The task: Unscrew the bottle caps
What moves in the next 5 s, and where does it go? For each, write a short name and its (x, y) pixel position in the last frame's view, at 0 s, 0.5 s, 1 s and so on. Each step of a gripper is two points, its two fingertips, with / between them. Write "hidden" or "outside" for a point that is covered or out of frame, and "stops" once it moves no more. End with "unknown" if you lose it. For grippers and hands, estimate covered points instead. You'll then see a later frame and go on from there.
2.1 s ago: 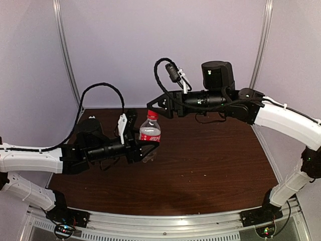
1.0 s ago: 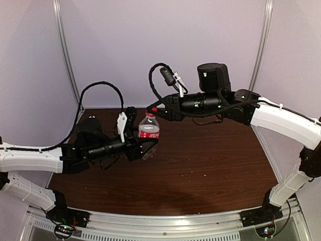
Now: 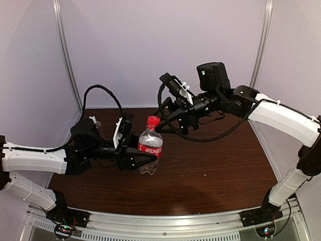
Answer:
red-labelled cola bottle: (150, 149) (149, 140) (148, 134) (147, 134) (146, 136) (146, 147) (148, 152) (148, 153) (143, 148) (135, 138) (133, 138)
red bottle cap: (153, 121) (152, 114) (151, 110) (150, 110) (149, 111) (150, 121) (153, 125) (154, 125) (166, 120) (179, 125) (185, 137)
robot's left gripper: (159, 146)/(156, 157) (153, 136)/(157, 145) (149, 132)/(155, 139) (149, 132)/(155, 139) (147, 131)/(154, 138) (152, 144)/(153, 155) (155, 150)/(153, 161) (156, 151)/(153, 162) (156, 153)/(152, 165) (139, 133)/(143, 143) (135, 134)/(141, 142)
robot's right gripper: (156, 129)/(151, 119) (156, 104)/(162, 97) (146, 103)/(157, 101) (143, 110)/(149, 109) (143, 110)/(147, 109) (147, 123)/(146, 119) (151, 128)/(148, 123) (153, 129)/(149, 124) (159, 117)/(156, 111) (172, 120)/(175, 117) (185, 140)/(190, 138)

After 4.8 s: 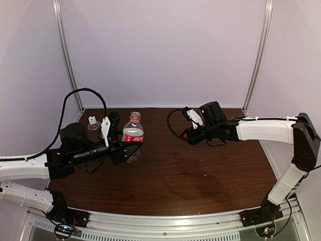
red-labelled cola bottle: (133, 138) (134, 138) (134, 139) (136, 143) (141, 148) (143, 150) (161, 144) (176, 145) (183, 142) (186, 141) (187, 141)
red bottle cap: (186, 136) (182, 141) (177, 146) (176, 148) (176, 148) (176, 148) (176, 148) hidden (176, 148) stops
robot's left gripper: (135, 134)/(141, 143) (136, 136)/(143, 144) (136, 136)/(142, 144) (136, 140)/(142, 148) (144, 148)/(149, 157) (146, 148)/(150, 158) (137, 138)/(149, 154) (127, 139)/(142, 152) (125, 137)/(141, 150) (115, 134)/(133, 145) (96, 125)/(116, 132)
robot's right gripper: (181, 137)/(186, 134) (180, 146)/(185, 144) (172, 147)/(181, 143) (173, 123)/(182, 118) (148, 125)/(154, 116) (142, 138)/(144, 134) (155, 130)/(158, 127) (173, 133)/(177, 131) (181, 130)/(185, 128) (180, 134)/(189, 129) (181, 120)/(196, 114)

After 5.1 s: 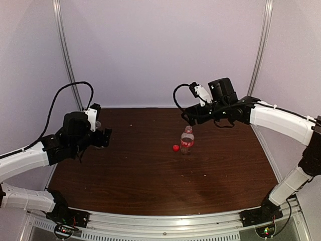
clear unlabelled plastic bottle: (97, 134) (97, 134) (97, 134) (98, 134) (102, 131) (113, 124) (132, 128) (148, 140) (154, 142) (154, 145) (156, 148)
white bottle cap: hidden (92, 120) hidden hidden hidden (102, 109) (118, 107) (134, 115) (140, 116) (140, 119) (141, 123)
robot's left gripper: (92, 125)/(111, 130) (81, 124)/(99, 125) (86, 118)/(99, 119) (91, 118)/(100, 119) (95, 115)/(100, 115) (103, 105)/(107, 106) (124, 103)/(125, 107) (142, 114)/(142, 118) (148, 114)/(148, 118) (147, 116)/(147, 120) (144, 116)/(143, 126)
robot's right gripper: (182, 116)/(197, 110) (183, 114)/(197, 108) (179, 119)/(193, 113) (178, 123)/(191, 116) (177, 123)/(193, 116) (177, 112)/(193, 106) (168, 118)/(176, 109) (150, 146)/(153, 131) (145, 152)/(147, 140) (145, 151)/(146, 140) (146, 154)/(146, 144)

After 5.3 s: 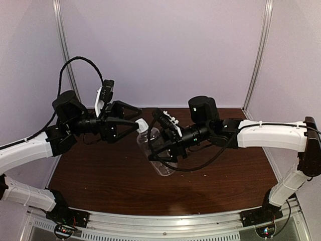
clear unlabelled plastic bottle: (156, 150) (157, 153) (158, 152) (157, 142) (160, 138) (162, 148) (162, 151) (161, 148) (161, 142) (162, 144) (164, 152)
white bottle cap: (142, 126) (142, 128) (143, 126) (143, 117) (145, 113) (146, 123) (147, 125) (146, 122) (146, 117) (146, 120) (148, 127)
robot's left gripper: (141, 111)/(138, 125) (146, 119)/(141, 130) (146, 123)/(143, 128) (143, 114)/(145, 116) (141, 112)/(146, 117) (141, 114)/(140, 131) (153, 125)/(148, 135) (150, 120)/(149, 125) (146, 110)/(150, 111) (139, 105)/(143, 116) (151, 121)/(146, 135)
robot's right gripper: (149, 158)/(146, 148) (151, 161)/(146, 151) (151, 160)/(147, 151) (148, 147)/(150, 138) (150, 144)/(153, 134) (156, 156)/(151, 146) (158, 162)/(151, 153) (154, 156)/(150, 147) (150, 140)/(154, 131) (154, 152)/(152, 142) (160, 161)/(153, 152)

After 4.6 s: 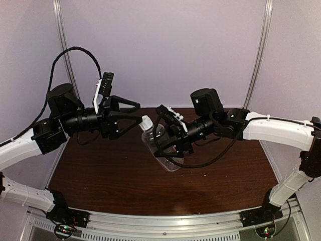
clear unlabelled plastic bottle: (162, 147) (164, 153) (162, 149) (160, 140) (163, 134) (165, 142) (165, 149) (163, 144) (161, 137) (161, 135) (163, 144)
white bottle cap: (146, 123) (148, 128) (147, 124) (144, 115) (147, 110) (149, 118) (149, 125) (147, 119) (144, 113) (145, 111) (147, 121)
robot's left gripper: (140, 106)/(142, 119) (153, 123)/(147, 136) (153, 123)/(151, 129) (146, 113)/(149, 115) (138, 108)/(146, 111) (138, 106)/(141, 120) (153, 117)/(147, 131) (153, 121)/(149, 128) (146, 109)/(149, 111) (141, 108)/(148, 110) (142, 109)/(143, 122)
robot's right gripper: (155, 154)/(152, 145) (160, 161)/(153, 152) (157, 159)/(152, 151) (150, 144)/(153, 135) (153, 137)/(157, 129) (156, 152)/(153, 142) (160, 159)/(153, 150) (159, 158)/(152, 149) (152, 143)/(152, 134) (152, 140)/(155, 132) (156, 152)/(153, 143)

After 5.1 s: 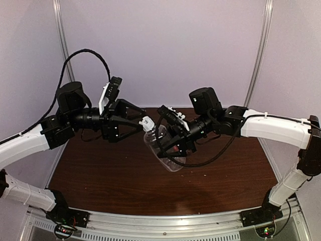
clear unlabelled plastic bottle: (164, 147) (166, 151) (165, 151) (164, 143) (163, 136) (162, 138) (163, 142) (166, 147) (166, 148) (163, 138) (164, 134)
white bottle cap: (147, 124) (149, 127) (149, 126) (148, 119) (147, 113) (146, 113) (147, 118) (150, 122) (151, 122) (147, 113) (148, 109)
robot's left gripper: (145, 113)/(142, 128) (154, 120)/(146, 132) (153, 122)/(149, 129) (148, 111)/(149, 114) (148, 107)/(152, 108) (149, 110)/(155, 116) (144, 112)/(147, 125) (155, 115)/(148, 129) (155, 118)/(150, 126) (147, 110)/(150, 112) (146, 111)/(154, 113)
robot's right gripper: (158, 155)/(154, 147) (161, 159)/(154, 151) (161, 159)/(154, 151) (154, 145)/(153, 136) (153, 139)/(155, 132) (153, 144)/(154, 136) (156, 150)/(153, 141) (162, 156)/(155, 148) (162, 156)/(155, 148) (154, 144)/(154, 135) (154, 139)/(156, 131)

